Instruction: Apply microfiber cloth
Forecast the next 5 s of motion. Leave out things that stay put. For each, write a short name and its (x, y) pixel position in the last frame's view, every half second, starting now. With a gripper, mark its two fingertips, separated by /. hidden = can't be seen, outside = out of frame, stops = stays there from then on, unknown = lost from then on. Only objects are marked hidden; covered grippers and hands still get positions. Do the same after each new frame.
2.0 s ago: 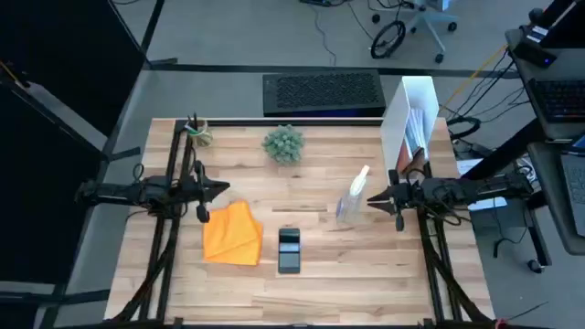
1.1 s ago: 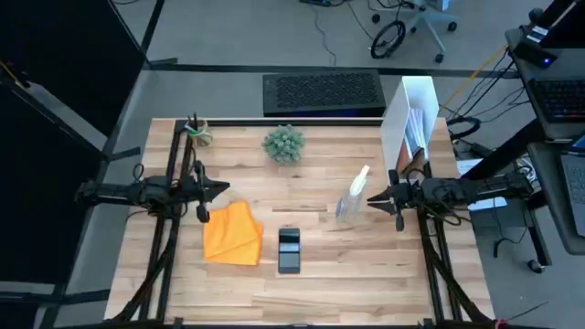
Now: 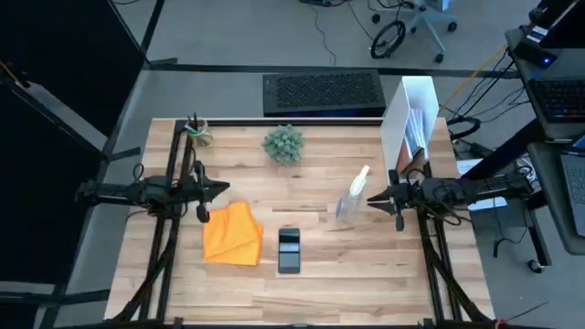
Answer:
orange microfiber cloth: (232, 236) (232, 236) (232, 236) (232, 236) (232, 236) (232, 236) (232, 236) (234, 237) (244, 241) (248, 242) (251, 242)
left gripper: (229, 186)/(229, 184) (229, 186)/(229, 184) (229, 183)/(229, 180) (232, 188)/(232, 186) (236, 196)/(236, 194) (240, 209)/(241, 206) (245, 225)/(246, 223) (255, 239)/(256, 236) (267, 250)/(268, 248) (272, 254)/(273, 251) (277, 255)/(278, 252)
right gripper: (367, 200)/(367, 204) (367, 200)/(367, 204) (367, 197)/(367, 201) (361, 198)/(362, 202) (323, 220)/(324, 225) (310, 239)/(310, 246) (301, 256)/(304, 266) (293, 261)/(298, 272) (290, 260)/(295, 273) stops

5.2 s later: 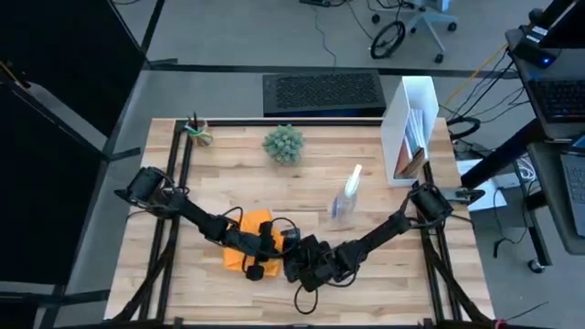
smartphone: (290, 250) (289, 253) (290, 244) (293, 221) (289, 209) (286, 197) (285, 192) (288, 183) (295, 174) (302, 181) (309, 191)
left gripper: (280, 256)/(281, 253) (276, 254)/(277, 251) (273, 246)/(275, 242) (280, 232)/(282, 225) (283, 219)/(287, 209) (286, 205)/(291, 192) (288, 199)/(292, 188) (295, 188)/(295, 183) (303, 178)/(303, 174) (312, 184)/(312, 180) (318, 194)/(318, 190)
right gripper: (284, 259)/(292, 272) (290, 261)/(292, 267) (300, 248)/(296, 253) (301, 223)/(298, 228) (296, 211)/(293, 216) (291, 199)/(289, 204) (289, 191)/(287, 199) (312, 182)/(307, 197) (348, 178)/(340, 199) (356, 193)/(347, 213) (349, 197)/(340, 217)

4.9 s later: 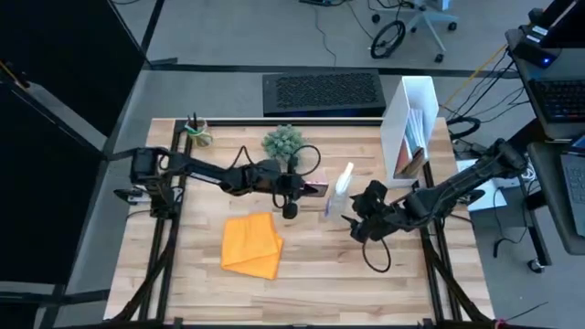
smartphone: (308, 188) (305, 189) (298, 184) (298, 181) (301, 169) (316, 167) (331, 164) (335, 164) (332, 166) (316, 175) (300, 184)
clear spray bottle: (338, 195) (335, 197) (333, 198) (333, 198) (333, 198) (331, 200) (329, 202) (327, 203) (326, 205) (328, 207) (329, 208)
left gripper: (317, 192)/(317, 188) (314, 192)/(314, 189) (307, 187)/(307, 184) (308, 185)/(308, 181) (312, 172)/(312, 168) (322, 168)/(323, 165) (333, 165)/(335, 162) (336, 164)/(338, 161) (333, 166)/(335, 163) (318, 176)/(320, 172) (302, 185)/(305, 182)
right gripper: (350, 196)/(342, 216) (350, 191)/(340, 212) (354, 180)/(342, 202) (354, 178)/(341, 205) (346, 173)/(337, 201) (340, 175)/(329, 202) (334, 177)/(322, 204) (334, 180)/(324, 205) (337, 183)/(331, 207) (347, 191)/(341, 215) (357, 199)/(351, 222)

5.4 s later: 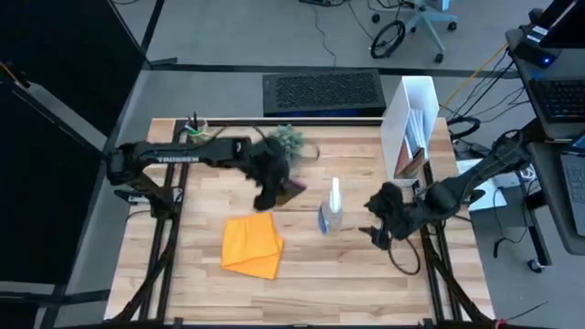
orange microfiber cloth: (251, 246) (256, 247) (261, 249) (261, 248) (261, 248) (261, 248) (261, 248) (262, 248) (263, 248) (278, 245) (297, 242)
smartphone: (287, 191) (298, 223) (309, 254) (308, 255) (310, 256) (310, 256) (316, 249) stops
left gripper: (290, 193)/(292, 189) (299, 224)/(301, 220) (308, 255)/(310, 251) (306, 255)/(308, 251) (304, 255)/(307, 248) (288, 254)/(295, 235) (276, 255)/(284, 232) (271, 264)/(281, 239) (273, 261)/(280, 245) (285, 256)/(289, 245) (299, 249)/(301, 243)
right gripper: (365, 206)/(358, 228) (362, 216)/(356, 239) (359, 227)/(355, 249) (339, 245)/(332, 267) (324, 253)/(319, 265) (328, 261)/(324, 270) (333, 264)/(330, 280) (343, 271)/(340, 290) (341, 262)/(337, 281) (337, 259)/(332, 276) (332, 256)/(325, 271)

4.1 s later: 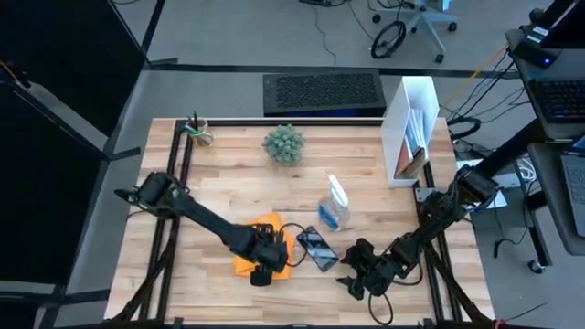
orange microfiber cloth: (263, 248) (282, 245) (301, 242) (312, 240) (304, 251) (305, 257) (308, 257) (307, 254) (301, 246) (297, 243) (296, 242)
smartphone: (317, 249) (316, 249) (316, 249) (313, 251) (315, 258) (317, 260) (317, 260) (316, 259) (312, 257) (308, 254) (307, 254)
left gripper: (273, 260)/(280, 247) (287, 254)/(292, 245) (301, 248)/(303, 243) (310, 242)/(311, 239) (304, 256)/(306, 252) (305, 262)/(307, 258) (309, 263)/(311, 260) (309, 261)/(311, 257) (303, 253)/(304, 250) (300, 250)/(301, 246) (299, 251)/(300, 247)
right gripper: (341, 260)/(336, 280) (336, 258)/(330, 275) (331, 256)/(324, 270) (329, 255)/(324, 267) (331, 258)/(329, 268) (332, 261)/(330, 270) (332, 262)/(329, 271) (329, 263)/(326, 271) (323, 262)/(319, 269) (318, 260)/(315, 267) (317, 258)/(315, 267)

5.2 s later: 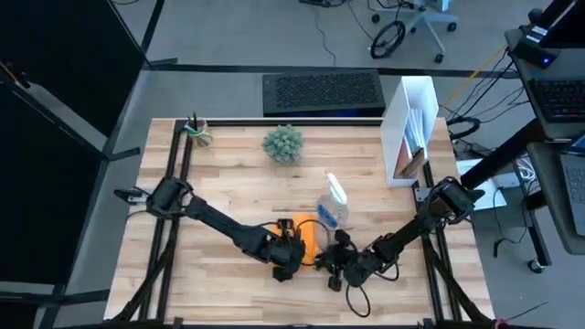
orange microfiber cloth: (293, 241) (303, 245) (306, 247) (306, 247) (308, 246) (294, 231) (294, 220) (294, 226) (293, 237) (298, 243) (302, 243)
left gripper: (296, 250)/(298, 247) (304, 254)/(306, 251) (307, 256)/(308, 252) (307, 255)/(308, 251) (308, 253)/(310, 249) (294, 241)/(295, 238) (298, 229)/(299, 225) (300, 234)/(301, 230) (297, 246)/(298, 242) (298, 250)/(299, 247) (301, 250)/(302, 247)
right gripper: (316, 257)/(314, 266) (318, 256)/(315, 266) (318, 255)/(316, 266) (318, 255)/(315, 266) (319, 256)/(316, 267) (322, 257)/(318, 267) (320, 265)/(317, 274) (322, 266)/(318, 276) (321, 254)/(318, 269) (314, 235)/(309, 258) (305, 232)/(303, 256)

